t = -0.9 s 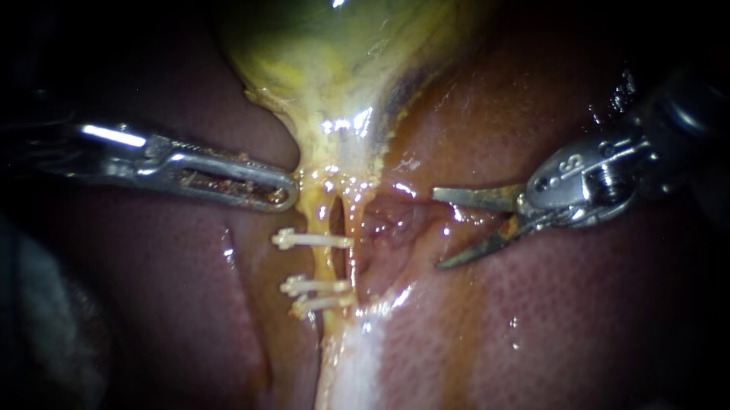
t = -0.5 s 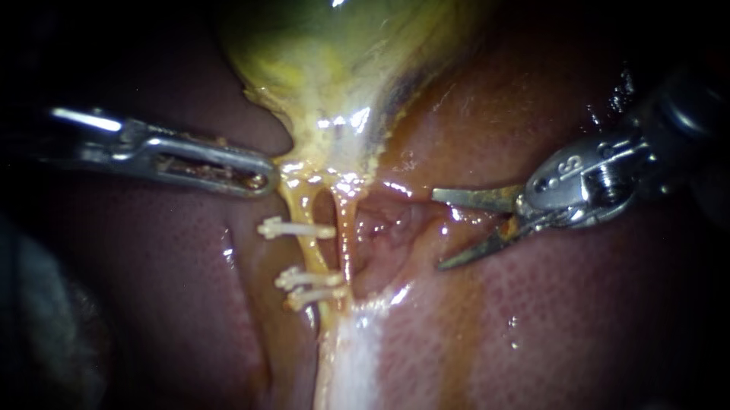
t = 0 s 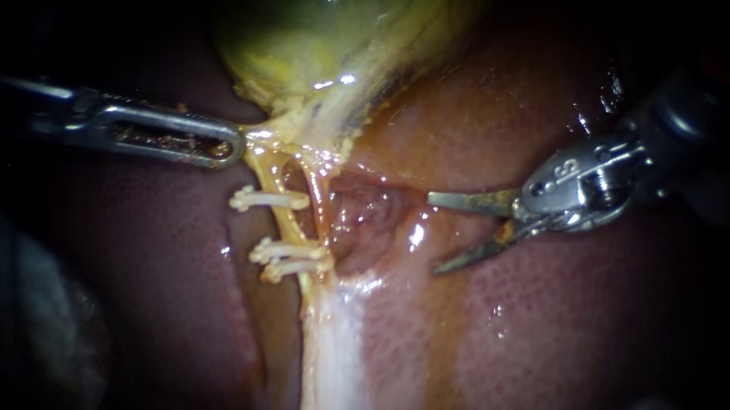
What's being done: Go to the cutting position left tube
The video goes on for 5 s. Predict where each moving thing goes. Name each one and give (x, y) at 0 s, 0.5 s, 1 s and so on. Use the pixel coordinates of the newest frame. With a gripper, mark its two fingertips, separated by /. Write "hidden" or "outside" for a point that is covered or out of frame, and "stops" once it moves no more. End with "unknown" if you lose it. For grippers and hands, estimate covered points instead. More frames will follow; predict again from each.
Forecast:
yellow tube with white clips: (285, 216) (287, 218) (287, 219) (287, 219) (287, 219) (283, 220) (277, 223) (275, 221) (270, 224) (261, 229) (261, 227)
right gripper: (428, 199)/(432, 271) (364, 214)/(358, 281) (319, 219)/(307, 285) (306, 213)/(296, 276) (296, 216)/(282, 274) (267, 221)/(250, 276) (225, 222)/(210, 277) (214, 212)/(198, 262) (202, 217)/(188, 266) (180, 226)/(175, 277) (180, 222)/(176, 272)

